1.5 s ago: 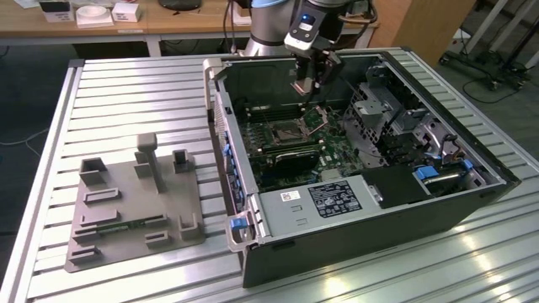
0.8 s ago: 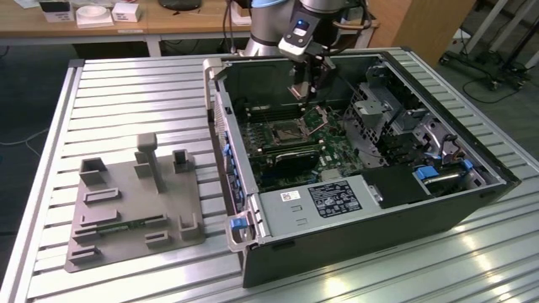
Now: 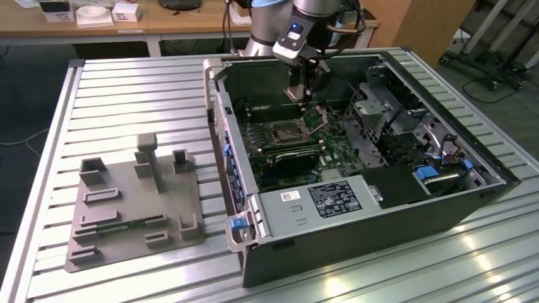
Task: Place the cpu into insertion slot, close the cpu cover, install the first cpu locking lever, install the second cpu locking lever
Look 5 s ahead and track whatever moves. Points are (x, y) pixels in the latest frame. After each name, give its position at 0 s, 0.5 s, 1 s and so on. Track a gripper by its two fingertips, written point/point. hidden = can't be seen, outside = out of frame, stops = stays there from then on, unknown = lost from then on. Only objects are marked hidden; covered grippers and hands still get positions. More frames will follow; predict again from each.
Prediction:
square cpu chip: (294, 93) (294, 95) (293, 96) (293, 97) (293, 98) (292, 101) (292, 103) (291, 106) (291, 108) stops
gripper: (306, 105)/(295, 92) (306, 105)/(295, 92) (306, 105)/(295, 92) (305, 106)/(295, 94) (304, 110)/(294, 97) (303, 113)/(293, 100) (302, 116)/(294, 103) (301, 118)/(293, 105) (300, 120)/(293, 106) stops

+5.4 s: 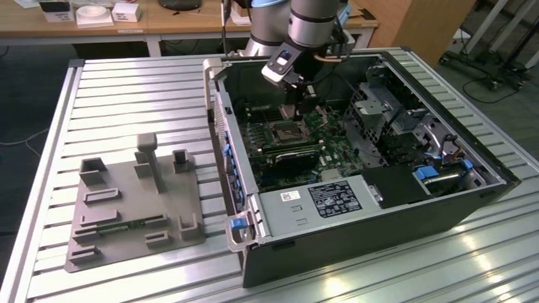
square cpu chip: (289, 112) (288, 114) (287, 117) (287, 118) (287, 119) (287, 119) (287, 120) stops
gripper: (298, 123)/(291, 110) (297, 125)/(290, 112) (296, 128)/(289, 115) (295, 130)/(288, 116) (295, 130)/(288, 117) (295, 130)/(288, 117) (295, 131)/(288, 118) stops

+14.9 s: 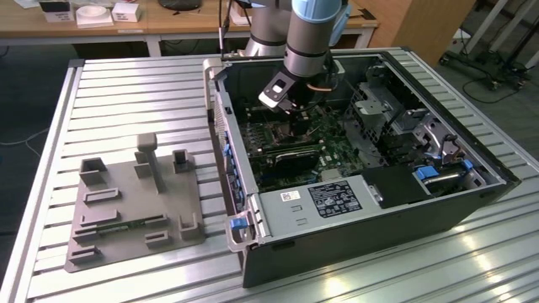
gripper: (292, 142)/(285, 125) (292, 141)/(285, 124) (292, 141)/(285, 124) (292, 141)/(285, 124) (293, 140)/(285, 123) (293, 137)/(286, 120) (293, 133)/(287, 119) (292, 130)/(288, 122) (290, 127)/(290, 125) stops

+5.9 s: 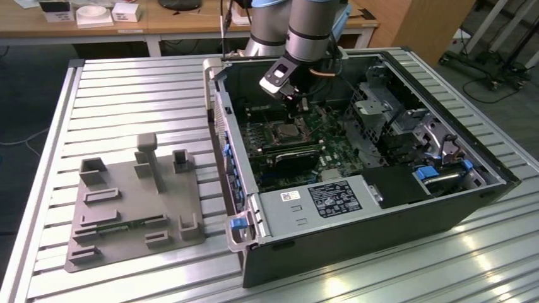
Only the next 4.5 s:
gripper: (290, 126)/(290, 126) (291, 122)/(291, 122) (293, 120)/(293, 120) (301, 119)/(301, 119) (303, 118)/(303, 118) (304, 113)/(304, 113) (310, 112)/(310, 112) (317, 110)/(317, 110) (322, 110)/(322, 110) (327, 109)/(327, 109)

